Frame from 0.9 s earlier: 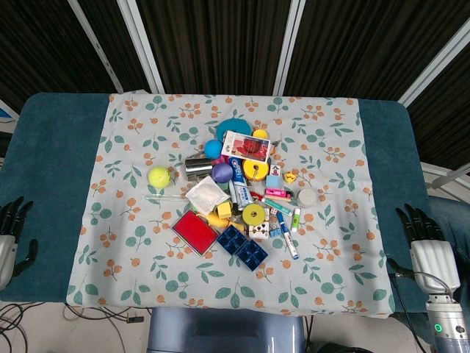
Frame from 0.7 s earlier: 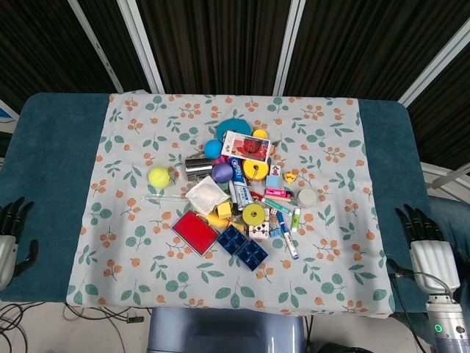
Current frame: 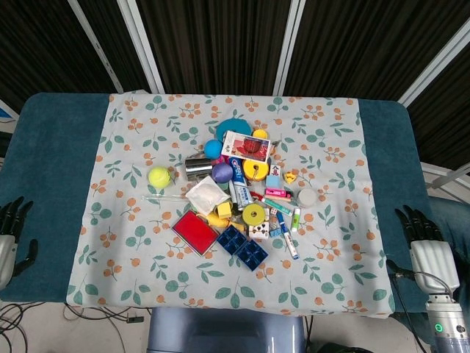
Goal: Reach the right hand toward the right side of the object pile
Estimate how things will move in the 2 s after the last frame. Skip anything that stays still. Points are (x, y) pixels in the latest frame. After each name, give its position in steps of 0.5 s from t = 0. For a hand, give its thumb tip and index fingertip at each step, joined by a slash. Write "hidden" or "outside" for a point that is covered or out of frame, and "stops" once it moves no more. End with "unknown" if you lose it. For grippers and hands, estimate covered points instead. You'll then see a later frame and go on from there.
right hand: (388, 260)/(396, 210) (382, 257)/(386, 204) (345, 227)/(342, 177) (322, 218)/(318, 182) (308, 213)/(304, 185)

